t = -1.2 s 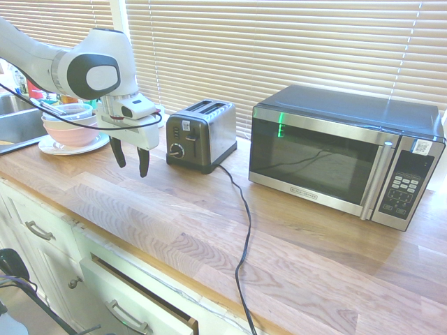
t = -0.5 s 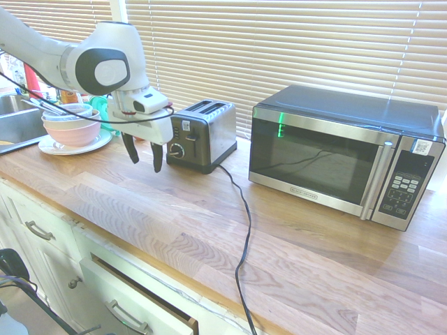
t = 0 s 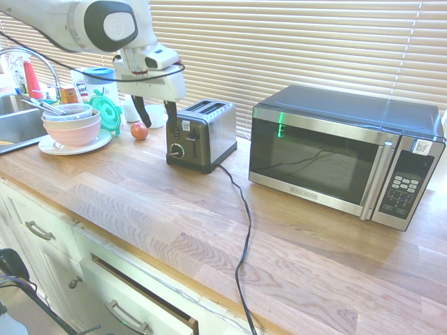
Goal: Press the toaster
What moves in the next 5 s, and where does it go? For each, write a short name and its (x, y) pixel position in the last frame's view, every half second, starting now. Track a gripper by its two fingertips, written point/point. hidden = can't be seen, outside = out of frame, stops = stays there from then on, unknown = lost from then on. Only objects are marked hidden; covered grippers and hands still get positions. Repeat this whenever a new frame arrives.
black toaster lever: (191, 138) (191, 138) (191, 138) (191, 138) (191, 138) (191, 138) (191, 138) (191, 139) (191, 145) (191, 153) (191, 154)
gripper: (174, 128)/(152, 123) (194, 121)/(172, 116) (207, 121)/(185, 116) (204, 119)/(182, 114) (199, 121)/(184, 117) (196, 132)/(190, 130) (195, 129)/(191, 128) (189, 133)/(189, 133) (192, 135)/(192, 135) (190, 148)/(190, 148) (193, 149)/(193, 149)

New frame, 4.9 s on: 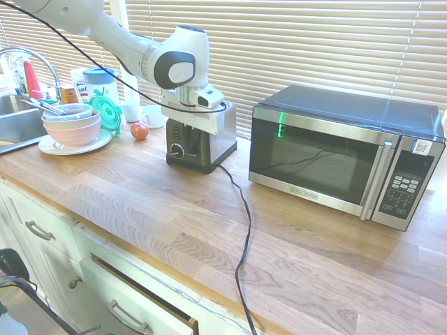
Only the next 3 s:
gripper: (192, 149)/(192, 149) (192, 138)/(192, 138) (177, 140)/(177, 140) (151, 157)/(151, 157) (138, 165)/(138, 165) (132, 161)/(132, 161) (132, 160)/(127, 159)

